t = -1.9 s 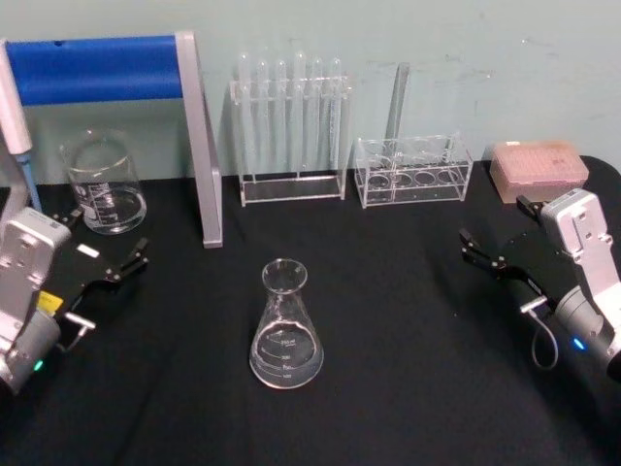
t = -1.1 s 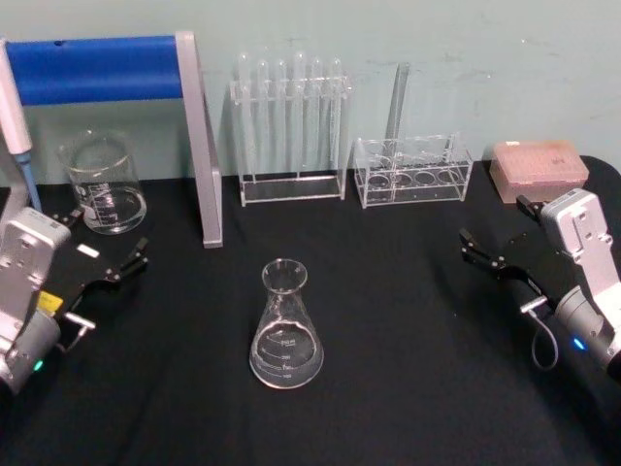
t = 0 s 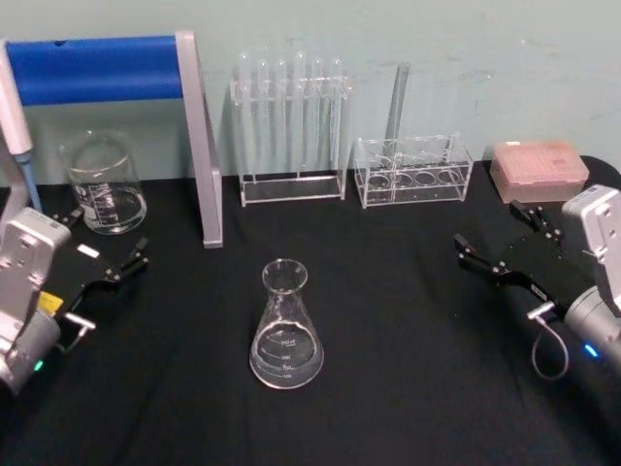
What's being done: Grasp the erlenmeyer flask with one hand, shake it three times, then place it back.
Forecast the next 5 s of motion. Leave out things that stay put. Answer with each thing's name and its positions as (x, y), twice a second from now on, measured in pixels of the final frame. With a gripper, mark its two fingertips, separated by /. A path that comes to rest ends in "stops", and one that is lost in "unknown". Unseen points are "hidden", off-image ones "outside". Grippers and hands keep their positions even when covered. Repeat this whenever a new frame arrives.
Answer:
robot's right gripper: (461, 238)/(514, 205) (448, 255)/(497, 219) (419, 294)/(460, 255) (369, 322)/(405, 277) (322, 321)/(355, 271) (289, 323)/(319, 269) (269, 323)/(299, 270) (258, 316)/(289, 265) (254, 309)/(286, 258) (255, 306)/(284, 259) (261, 295)/(277, 269)

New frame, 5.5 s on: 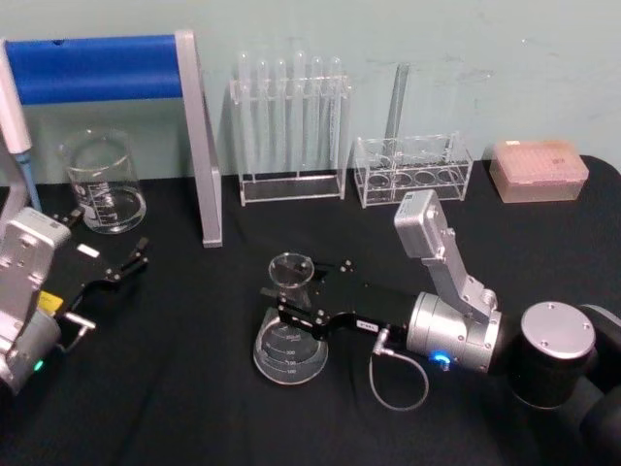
glass erlenmeyer flask: (291, 322) (308, 282) (326, 241) (324, 234) (309, 249) (289, 279) (267, 318) (256, 329) (304, 241) (347, 209) (344, 213)
robot's right gripper: (267, 290)/(281, 266) (277, 250)/(294, 226) (310, 188)/(331, 168) (314, 185)/(336, 165) (302, 197)/(324, 177) (242, 255)/(260, 228) (212, 335)/(222, 298) (225, 298)/(238, 266) (282, 199)/(303, 179) (346, 156)/(372, 146) (368, 150)/(395, 142)

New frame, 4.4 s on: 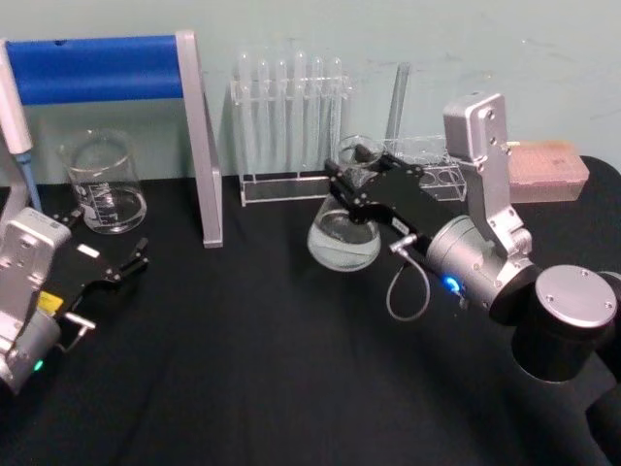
glass erlenmeyer flask: (347, 208) (345, 212) (328, 228) (275, 290) (257, 319) (284, 284) (321, 233) (317, 237) (312, 240) (295, 263) (258, 315)
robot's right gripper: (333, 163)/(358, 151) (371, 147)/(398, 139) (313, 181)/(338, 168) (242, 259)/(261, 232) (223, 293)/(239, 262) (251, 244)/(270, 219) (315, 180)/(338, 165) (352, 157)/(377, 145) (332, 170)/(356, 157) (266, 223)/(288, 203) (230, 274)/(250, 248)

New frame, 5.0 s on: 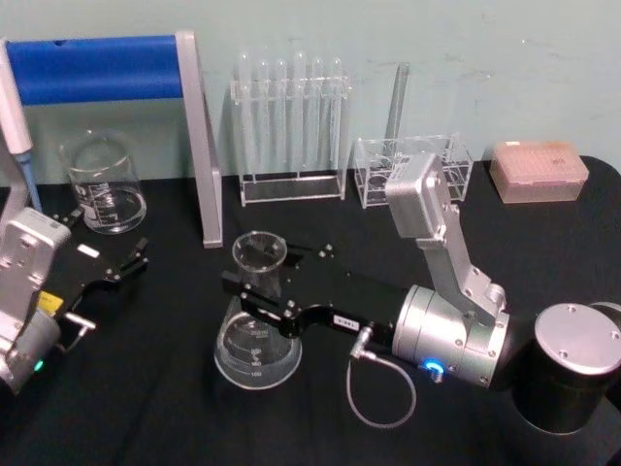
glass erlenmeyer flask: (258, 315) (271, 293) (297, 259) (341, 217) (363, 201) (354, 208) (327, 232) (301, 259) (295, 281) (291, 300) (291, 311)
robot's right gripper: (230, 274)/(250, 248) (232, 269)/(252, 244) (272, 215)/(294, 196) (324, 170)/(348, 156) (361, 151)/(385, 140) (346, 161)/(370, 148) (305, 189)/(328, 172) (279, 217)/(300, 197) (271, 242)/(291, 222) (267, 263)/(287, 243) (267, 275)/(287, 255)

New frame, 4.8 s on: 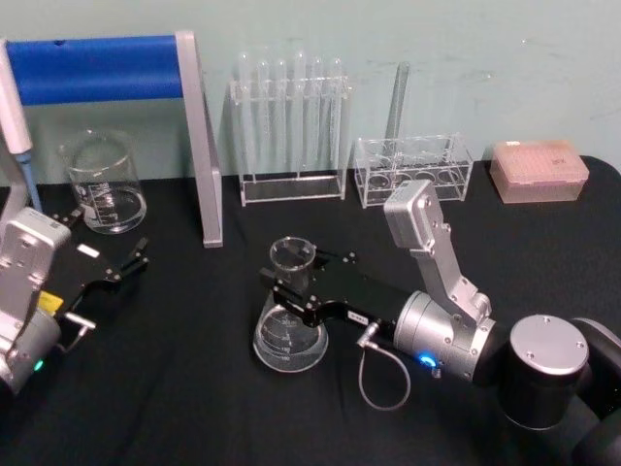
glass erlenmeyer flask: (291, 309) (292, 314) (293, 318) stops
robot's right gripper: (267, 271)/(287, 251) (268, 279)/(287, 260) (269, 283)/(288, 263) (269, 282)/(288, 263) (260, 292)/(297, 254) (262, 298)/(303, 255) (297, 323)/(332, 272) (350, 269)/(392, 226) (372, 216)/(427, 192) (372, 226)/(427, 203) (372, 227)/(426, 204)

